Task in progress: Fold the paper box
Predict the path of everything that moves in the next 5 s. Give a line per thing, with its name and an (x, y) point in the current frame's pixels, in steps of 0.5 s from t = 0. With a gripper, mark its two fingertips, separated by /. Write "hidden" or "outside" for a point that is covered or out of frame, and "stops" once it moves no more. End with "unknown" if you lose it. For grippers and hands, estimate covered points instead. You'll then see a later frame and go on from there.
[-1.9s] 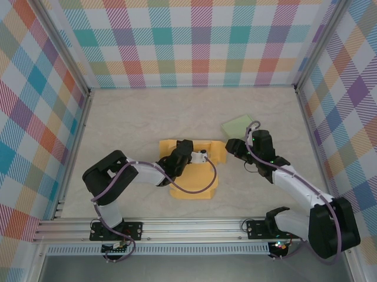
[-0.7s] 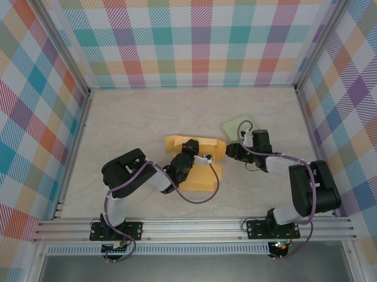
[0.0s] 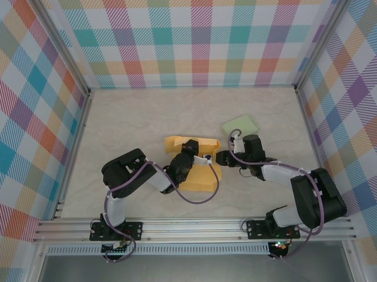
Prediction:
orange paper box: (196, 162) (197, 162) (198, 161) (200, 160) (203, 159) (204, 161) (204, 163) (204, 162) stops
robot's left gripper: (196, 140)/(196, 140) (196, 140)/(196, 140) (196, 140)/(196, 140) (188, 130)/(197, 145) (140, 134)/(164, 134) (153, 139)/(174, 136) (158, 144)/(179, 142) (158, 148)/(180, 145) (160, 151)/(181, 150) (169, 147)/(190, 145) (160, 149)/(181, 145)
robot's right gripper: (215, 156)/(223, 156) (210, 155)/(218, 155) (211, 149)/(215, 148) (213, 147)/(215, 146) (218, 142)/(220, 142) (219, 142)/(221, 142) (218, 146)/(219, 146) (217, 144)/(218, 144) stops

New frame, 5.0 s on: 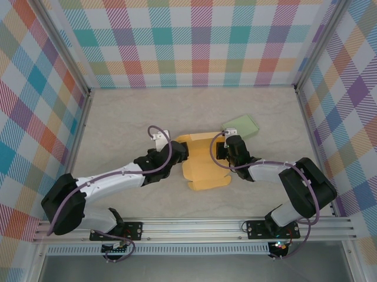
robot's left gripper: (160, 149)/(181, 145) (155, 175)/(171, 170) (177, 164)/(191, 161) (183, 155)/(198, 153) (173, 160)/(191, 155) (183, 154)/(200, 151) (191, 150)/(206, 149) (190, 146)/(205, 148) (159, 138)/(172, 138) (153, 142)/(166, 142) (174, 143)/(182, 146)

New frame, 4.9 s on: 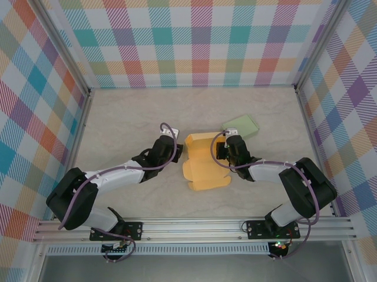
orange paper box: (206, 160) (206, 160) (206, 160) (206, 159) (201, 155) (194, 156) (197, 162) (202, 172) (204, 182) (208, 170) (208, 170)
robot's left gripper: (169, 142)/(179, 145) (179, 148)/(188, 152) (180, 148)/(188, 153) (187, 141)/(191, 144) (186, 136)/(186, 136) (177, 135)/(180, 135) (169, 135)/(185, 137) (159, 144)/(180, 145) (152, 150)/(175, 151) (145, 150)/(168, 150) (144, 151)/(167, 150)
robot's right gripper: (219, 143)/(220, 143) (219, 143)/(220, 143) (219, 143)/(220, 143) (219, 143)/(220, 143) (216, 144)/(217, 144) (211, 147)/(212, 147) (215, 150)/(216, 150) (217, 159)/(219, 159) (216, 173)/(218, 172) (221, 166)/(223, 166) (223, 167)/(224, 166)

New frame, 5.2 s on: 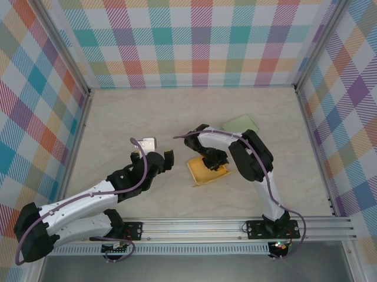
orange paper box: (208, 170) (200, 168) (197, 166) (197, 165) (198, 164) (202, 160) (208, 154) (208, 154) (204, 150) (200, 147) (195, 144)
robot's left gripper: (144, 151)/(167, 150) (139, 153)/(162, 152) (133, 152)/(156, 150) (140, 153)/(160, 153) (153, 161)/(166, 161) (170, 170)/(183, 171) (182, 165)/(197, 167) (171, 139)/(184, 146) (183, 145)/(191, 152) (183, 149)/(187, 152) (170, 154)/(173, 155)
robot's right gripper: (222, 168)/(225, 166) (210, 162)/(225, 153) (210, 134)/(234, 129) (236, 169)/(256, 172) (216, 174)/(224, 176) (212, 151)/(218, 154) (228, 134)/(239, 139) (245, 154)/(265, 162) (250, 156)/(270, 164) (254, 155)/(275, 163) (247, 155)/(267, 161)

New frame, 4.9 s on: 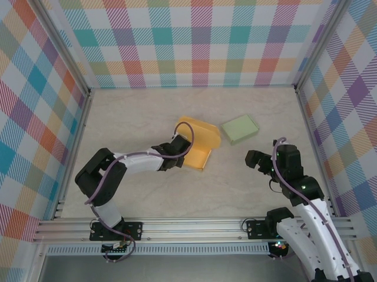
robot's left gripper: (173, 153)/(176, 154) (169, 162)/(172, 162) (168, 150)/(178, 150) (145, 130)/(162, 132) (163, 122)/(174, 130) (171, 126)/(177, 131) (173, 128)/(175, 130) (174, 132)/(174, 132) stops
robot's right gripper: (250, 154)/(270, 161) (239, 155)/(258, 164) (228, 152)/(247, 160) (222, 146)/(242, 149) (219, 147)/(239, 148) (216, 143)/(234, 142) (213, 139)/(222, 137) (214, 137)/(215, 137) (214, 131)/(224, 129) (210, 129)/(220, 125) (212, 126)/(217, 124)

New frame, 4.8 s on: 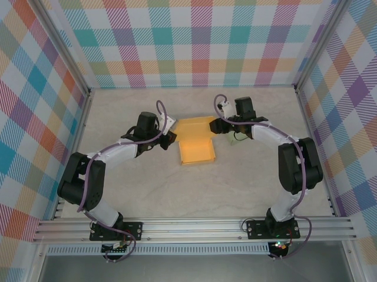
orange paper box: (196, 140) (195, 139) (194, 139) (192, 132) (193, 135) (191, 137) (194, 135) (196, 132) (198, 131) (197, 135) (196, 136)
robot's left gripper: (175, 135)/(175, 135) (178, 135)/(178, 135) (177, 134)/(177, 134) (176, 126)/(177, 126) (177, 131)/(177, 131) (175, 136)/(175, 136) (171, 142)/(171, 141) (181, 134)/(181, 134) (183, 128)/(183, 128) (183, 130)/(183, 130) (174, 139)/(185, 136)
robot's right gripper: (210, 125)/(217, 123) (213, 127)/(216, 126) (209, 130)/(210, 130) (208, 122)/(208, 122) (206, 124)/(206, 124) (203, 130)/(204, 130) (200, 138)/(201, 138) (208, 129)/(209, 129) (209, 121)/(211, 121) (211, 129)/(211, 129) (210, 131)/(211, 131)

